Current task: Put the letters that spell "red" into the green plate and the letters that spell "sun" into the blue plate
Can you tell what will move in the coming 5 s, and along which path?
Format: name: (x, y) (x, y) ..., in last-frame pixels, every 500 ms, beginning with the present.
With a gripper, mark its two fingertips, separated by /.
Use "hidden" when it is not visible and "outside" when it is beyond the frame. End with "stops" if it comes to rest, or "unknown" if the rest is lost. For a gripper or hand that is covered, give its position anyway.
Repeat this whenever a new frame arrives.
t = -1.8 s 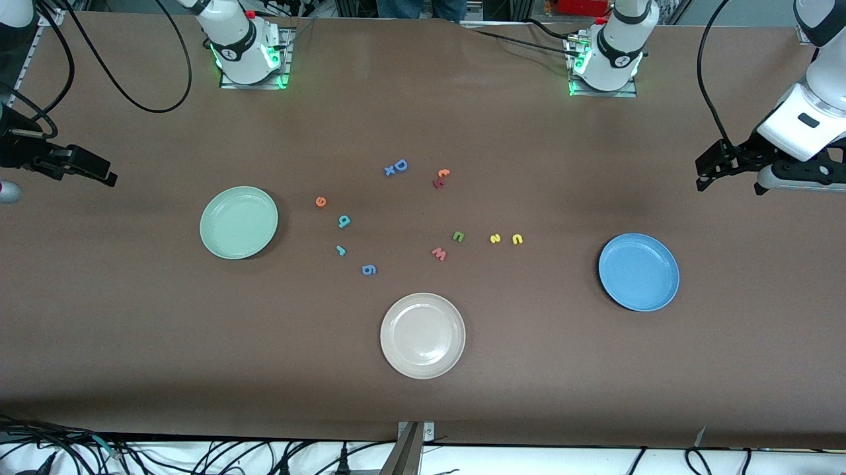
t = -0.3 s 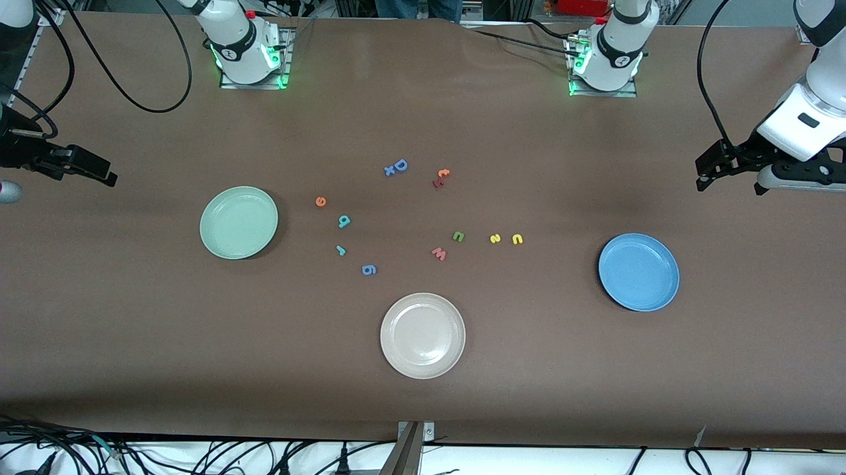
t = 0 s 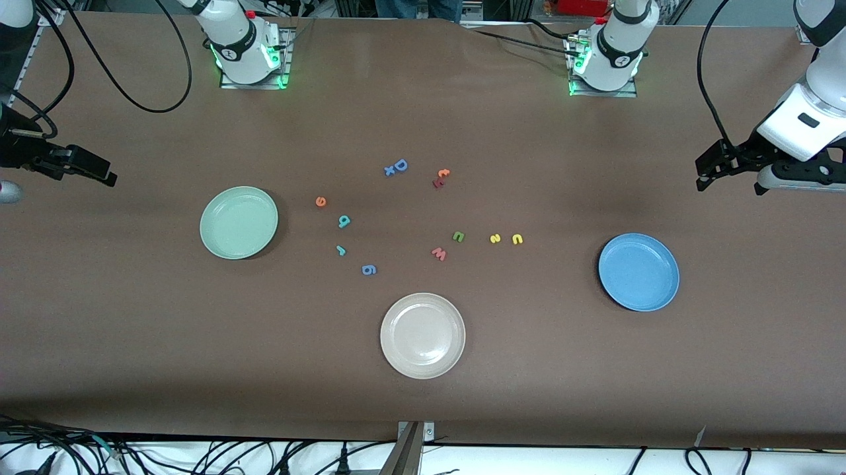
robot's right gripper: (66, 176)/(114, 182) (66, 176)/(113, 182) (66, 176)/(113, 182) (66, 176)/(113, 182) (66, 176)/(113, 182) (66, 176)/(113, 182) (66, 176)/(113, 182) (66, 176)/(113, 182) (66, 176)/(113, 182) (66, 176)/(114, 182) (98, 171)/(146, 174)

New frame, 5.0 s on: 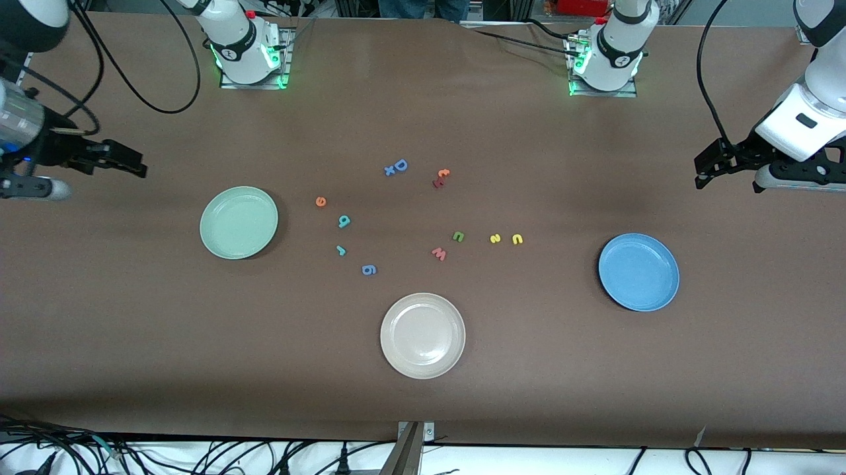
robot's left gripper: (700, 183)/(754, 186) (700, 183)/(754, 186) (699, 183)/(754, 186) (691, 185)/(744, 189) (670, 197)/(717, 201) (615, 223)/(656, 223) (554, 237)/(590, 236) (521, 245)/(554, 240) (512, 248)/(542, 243) (518, 232)/(548, 228) (515, 234)/(543, 229)
robot's right gripper: (98, 171)/(146, 174) (206, 200)/(249, 196) (266, 235)/(306, 230) (308, 249)/(332, 245) (333, 251)/(352, 248) (334, 254)/(350, 252) (339, 254)/(345, 253) (337, 255)/(343, 254) (295, 255)/(302, 253) (245, 246)/(250, 244) (235, 225)/(240, 223)

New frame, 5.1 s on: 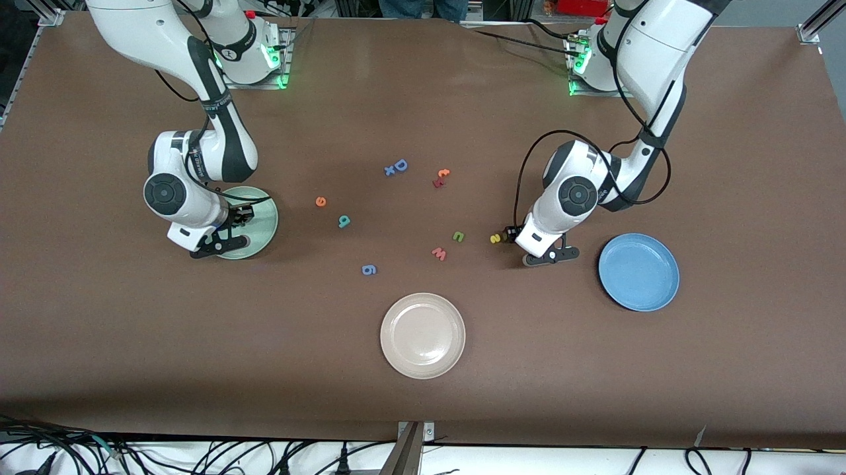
robot's left gripper: (514, 235)/(539, 230) (516, 235)/(532, 232) (518, 235)/(528, 233) (520, 236)/(529, 235) (578, 255)/(588, 256) (630, 261)/(640, 264) (627, 266)/(643, 271) (593, 255)/(628, 267) (512, 229)/(547, 237) (500, 226)/(528, 247) (499, 225)/(519, 249)
robot's right gripper: (234, 225)/(241, 223) (219, 229)/(249, 222) (253, 218)/(285, 217) (313, 210)/(341, 219) (327, 217)/(348, 231) (333, 216)/(350, 229) (337, 214)/(353, 225) (341, 217)/(349, 223) (341, 218)/(348, 223) (318, 217)/(327, 222) (267, 216)/(277, 220)

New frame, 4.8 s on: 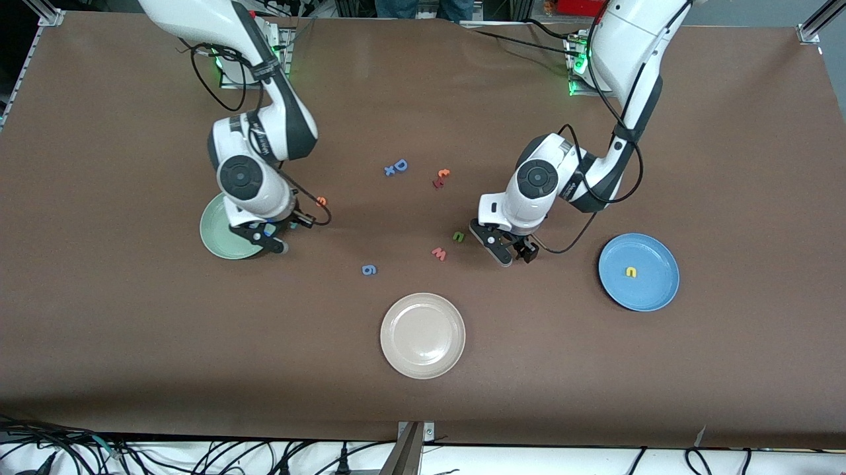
yellow letter s: hidden hidden (496, 239) (496, 239) (496, 239) hidden hidden hidden hidden (629, 260) (629, 260)
robot's left gripper: (499, 227)/(522, 252) (495, 223)/(515, 247) (493, 227)/(510, 247) (494, 232)/(505, 246) (497, 236)/(504, 244) (562, 262)/(570, 270) (631, 263)/(639, 271) (627, 254)/(641, 266) (600, 246)/(630, 269) (530, 229)/(563, 245) (487, 229)/(521, 241)
robot's right gripper: (291, 216)/(300, 221) (241, 214)/(251, 217) (230, 203)/(240, 205) (233, 200)/(244, 202) (228, 201)/(261, 207) (274, 197)/(306, 206) (296, 198)/(323, 209) (305, 197)/(328, 206) stops

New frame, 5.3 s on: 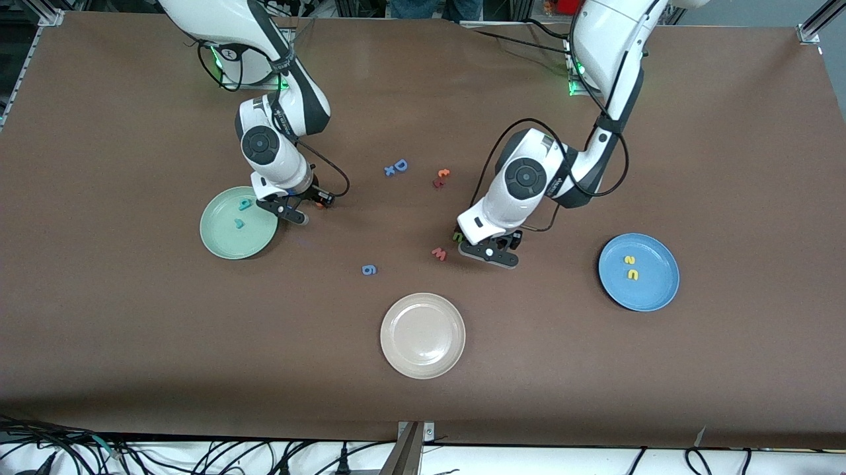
orange letter e: (321, 202) (321, 202) (320, 202) (307, 203) hidden (259, 219) stops
green letter u: (459, 236) hidden hidden hidden hidden hidden hidden hidden hidden (620, 286) (620, 286)
robot's left gripper: (467, 233)/(499, 243) (453, 234)/(480, 241) (450, 229)/(477, 237) (451, 229)/(475, 236) (455, 231)/(468, 236) (460, 235)/(471, 239) (511, 256)/(522, 262) (599, 276)/(609, 285) (630, 272)/(640, 282) (625, 264)/(650, 292) (665, 245)/(705, 274)
robot's right gripper: (310, 198)/(326, 205) (313, 200)/(327, 206) (316, 202)/(325, 205) (291, 203)/(301, 206) (259, 211)/(269, 212) (252, 219)/(262, 220) (241, 219)/(269, 223) (210, 196)/(248, 200) (152, 184)/(199, 182) (106, 172)/(155, 170) (85, 166)/(136, 165)

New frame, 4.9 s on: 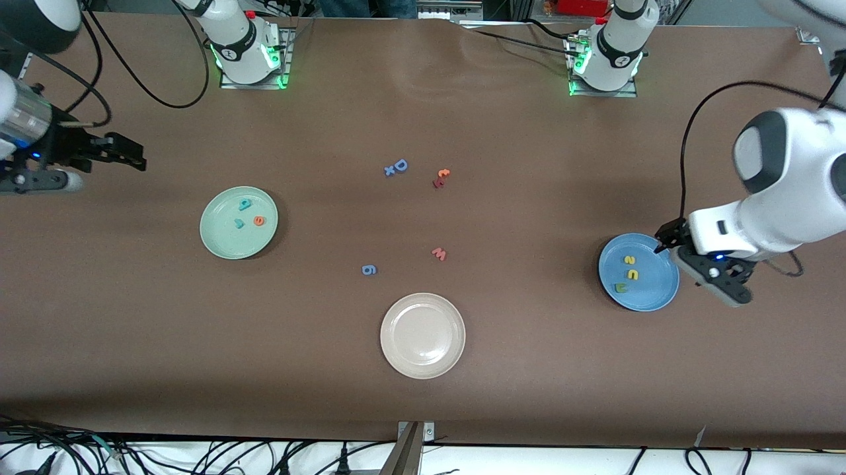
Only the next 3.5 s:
robot's left gripper: (659, 249)/(697, 279) (674, 232)/(721, 247) (679, 226)/(726, 235) (709, 232)/(761, 240) (726, 232)/(783, 239) stops
robot's right gripper: (95, 169)/(145, 167) (65, 164)/(117, 164) (63, 165)/(115, 162) stops

